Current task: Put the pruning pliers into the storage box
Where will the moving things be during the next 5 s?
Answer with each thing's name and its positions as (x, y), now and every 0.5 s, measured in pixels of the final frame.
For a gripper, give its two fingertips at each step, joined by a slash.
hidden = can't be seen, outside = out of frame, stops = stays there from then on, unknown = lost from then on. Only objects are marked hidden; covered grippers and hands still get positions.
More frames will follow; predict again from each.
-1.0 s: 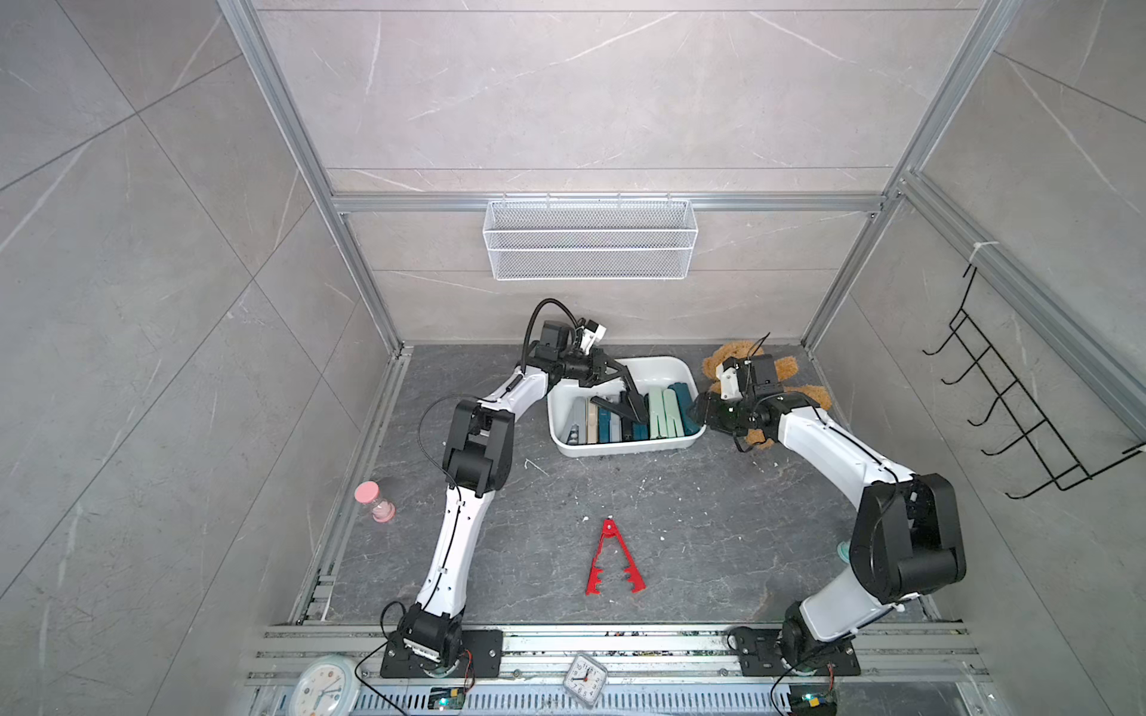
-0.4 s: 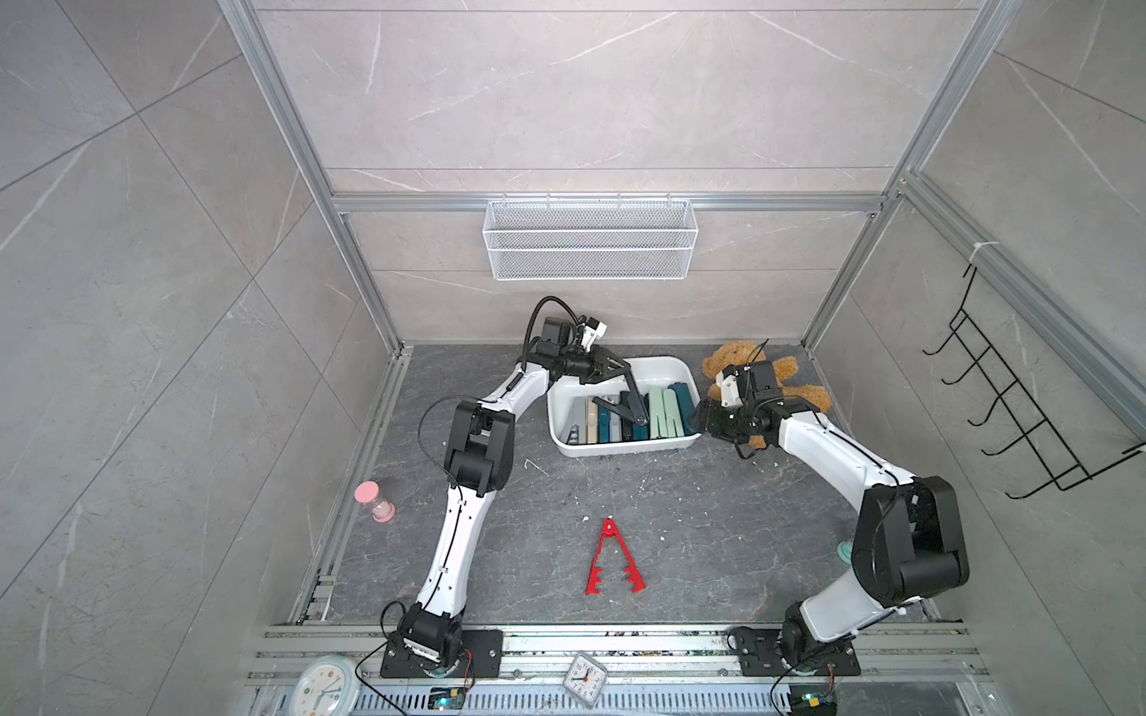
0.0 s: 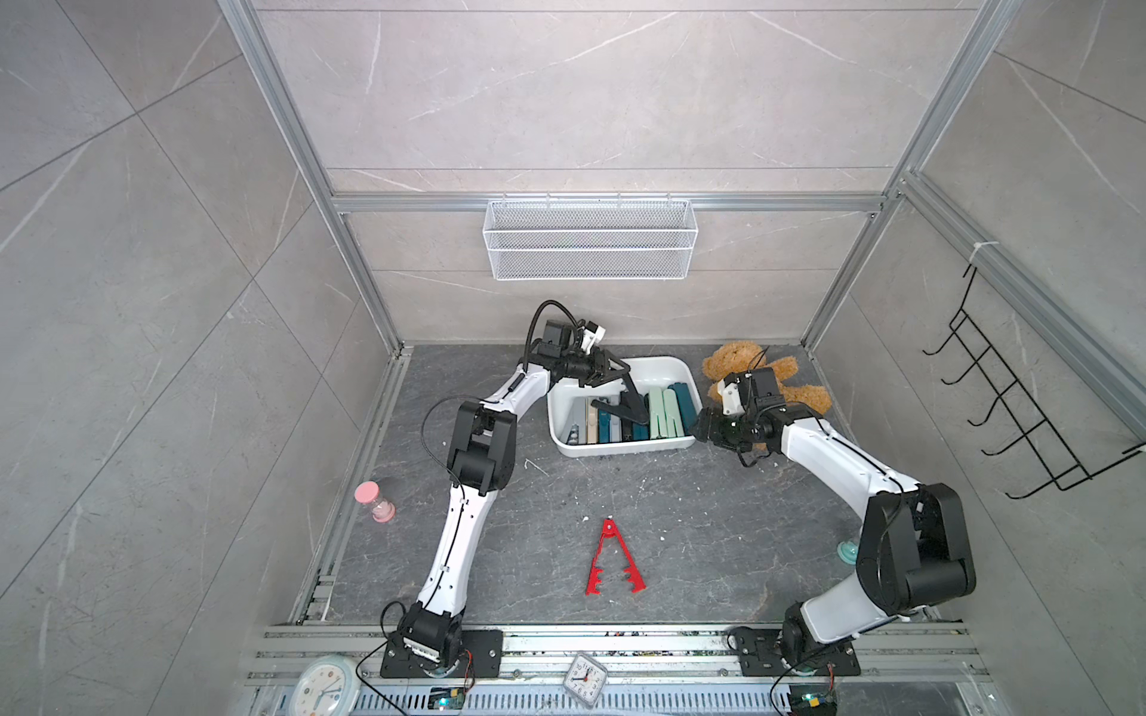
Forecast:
red pruning pliers: (614, 557) (614, 557) (614, 557) (614, 557) (614, 557) (616, 551) (595, 505) (582, 452) (580, 420) (593, 424) (593, 421)
robot's left gripper: (624, 375)/(631, 369) (621, 379)/(630, 372) (601, 367)/(622, 360) (547, 374)/(581, 368) (519, 383)/(557, 376) (502, 395)/(540, 385) (480, 412)/(519, 400) (472, 434)/(512, 420) stops
robot's right gripper: (690, 429)/(713, 437) (686, 446)/(709, 452) (634, 488)/(655, 485) (617, 544)/(636, 535) (618, 547)/(630, 542) (622, 538)/(626, 536) (600, 490)/(604, 488) (586, 418)/(589, 416) (585, 401)/(589, 399) (596, 414)/(599, 412) (601, 410)/(604, 408)

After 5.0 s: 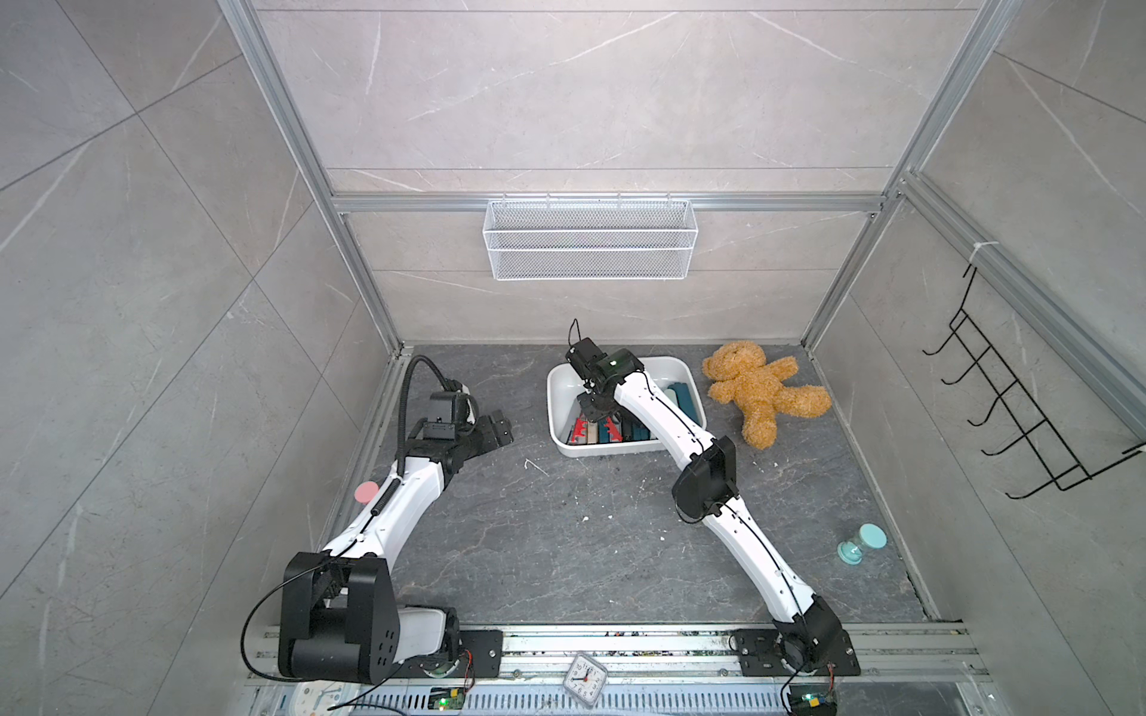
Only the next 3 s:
robot's left gripper: (470, 440)/(509, 425) (468, 442)/(508, 426) (461, 446)/(502, 430) (431, 461)/(476, 445) (422, 471)/(467, 461) (421, 458)/(466, 449) (423, 457)/(467, 448)
robot's right gripper: (601, 410)/(604, 408) (591, 405)/(609, 396) (599, 388)/(624, 373) (657, 444)/(693, 420) (687, 471)/(727, 451) (719, 448)/(763, 444) (727, 436)/(771, 438)

